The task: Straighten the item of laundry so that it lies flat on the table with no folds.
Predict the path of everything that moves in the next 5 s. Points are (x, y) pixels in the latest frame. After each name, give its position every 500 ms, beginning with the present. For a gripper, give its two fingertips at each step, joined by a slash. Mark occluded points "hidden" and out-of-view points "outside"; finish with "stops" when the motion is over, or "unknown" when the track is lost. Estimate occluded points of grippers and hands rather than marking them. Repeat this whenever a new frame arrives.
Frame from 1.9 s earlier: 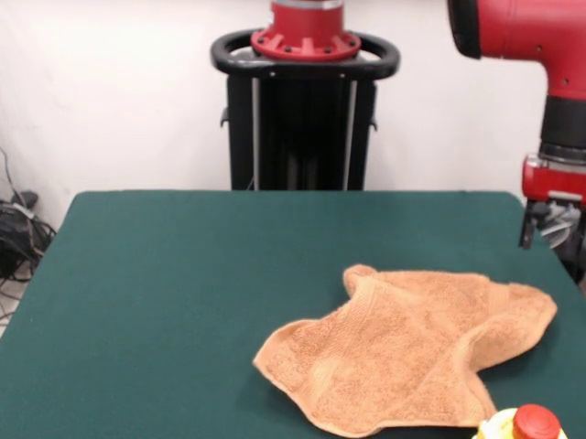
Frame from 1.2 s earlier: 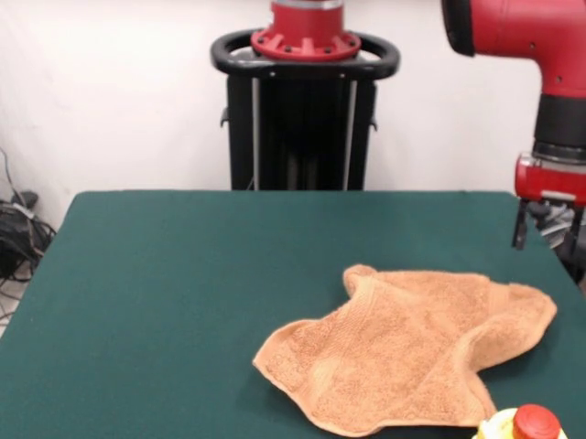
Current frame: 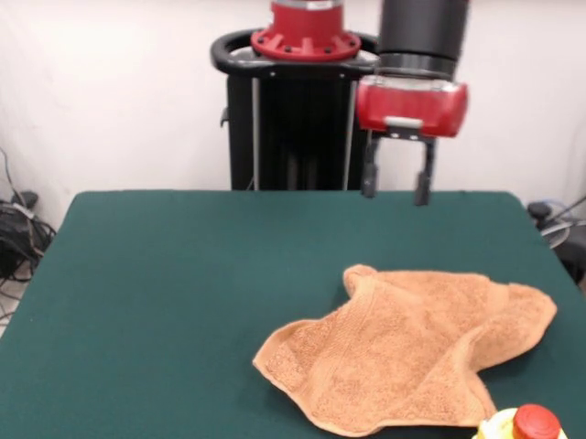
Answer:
gripper: (398, 201)/(362, 194) (465, 206)/(427, 202) (395, 212)/(359, 206) (384, 213)/(349, 206) (387, 220)/(351, 214) (346, 237)/(312, 229) (333, 241)/(298, 234) (330, 236)/(296, 230) (379, 182)/(342, 179) (405, 149)/(368, 146) (403, 144)/(369, 142)

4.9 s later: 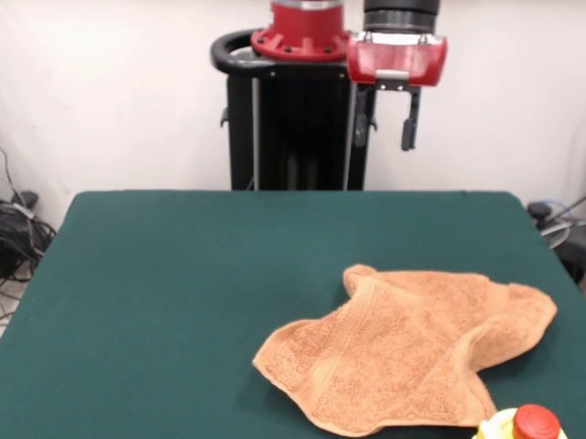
gripper: (403, 144)/(369, 142) (340, 147)/(307, 143) (308, 145)/(274, 140) (289, 151)/(251, 146) (275, 168)/(235, 163) (268, 187)/(226, 180) (276, 215)/(235, 209) (305, 255)/(263, 248) (303, 260)/(261, 253) (294, 225)/(249, 217) (293, 207)/(246, 200)

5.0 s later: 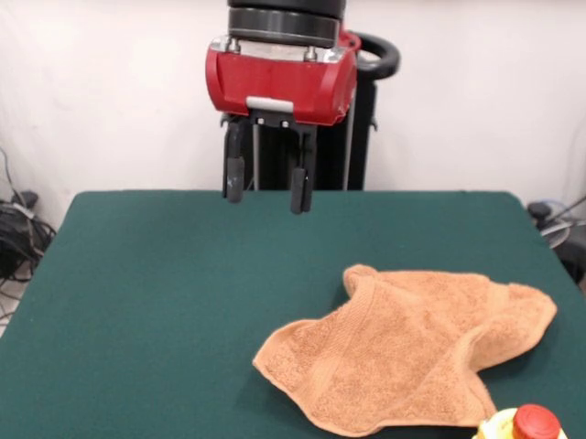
gripper: (292, 206)/(246, 199) (295, 228)/(251, 220) (299, 257)/(257, 250) (300, 276)/(260, 269) (300, 277)/(260, 270) (300, 278)/(260, 270) (318, 276)/(277, 269) (326, 283)/(286, 277) (343, 227)/(304, 221) (343, 156)/(302, 150) (302, 190)/(264, 182)

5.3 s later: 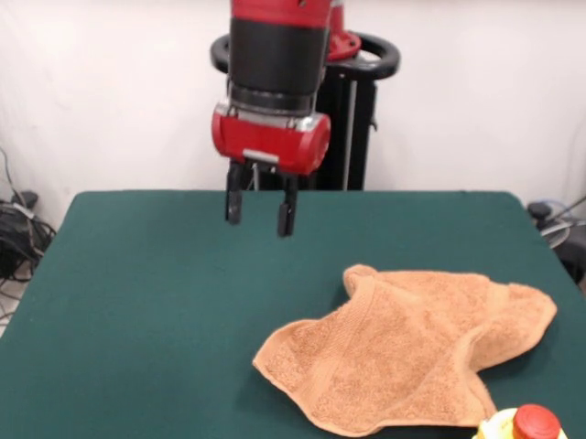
gripper: (284, 223)/(248, 215) (276, 251)/(242, 243) (279, 257)/(246, 249) (286, 257)/(253, 249) (329, 263)/(293, 257) (364, 288)/(326, 282) (387, 312)/(346, 306) (360, 350)/(316, 342) (311, 374)/(264, 363) (227, 373)/(180, 359) (220, 377)/(172, 362)

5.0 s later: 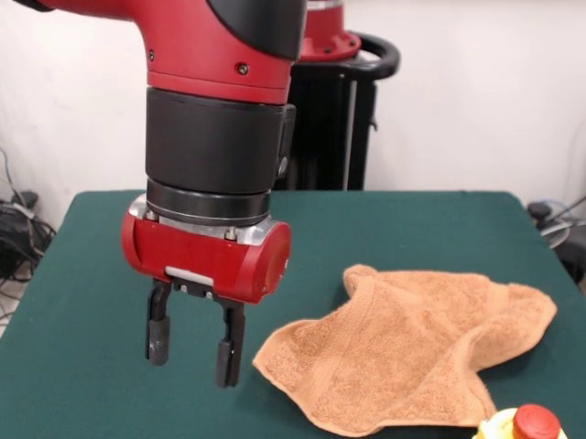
gripper: (220, 376)/(171, 362) (236, 393)/(189, 379) (266, 414)/(218, 400) (307, 381)/(262, 369) (341, 300)/(297, 291) (337, 270)/(293, 261) (317, 274)/(274, 265) (270, 307)/(221, 295) (238, 280)/(184, 264) (284, 229)/(237, 217) (328, 188)/(287, 179)

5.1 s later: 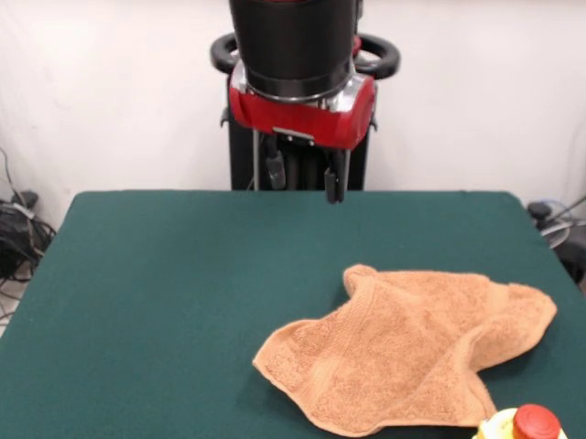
gripper: (328, 195)/(288, 186) (284, 270)/(240, 257) (268, 321)/(221, 307) (287, 346)/(240, 332) (277, 354)/(232, 340) (257, 358)/(209, 342) (242, 358)/(185, 340) (237, 343)/(178, 325) (260, 319)/(206, 304) (272, 302)/(221, 287) (272, 300)/(220, 285)

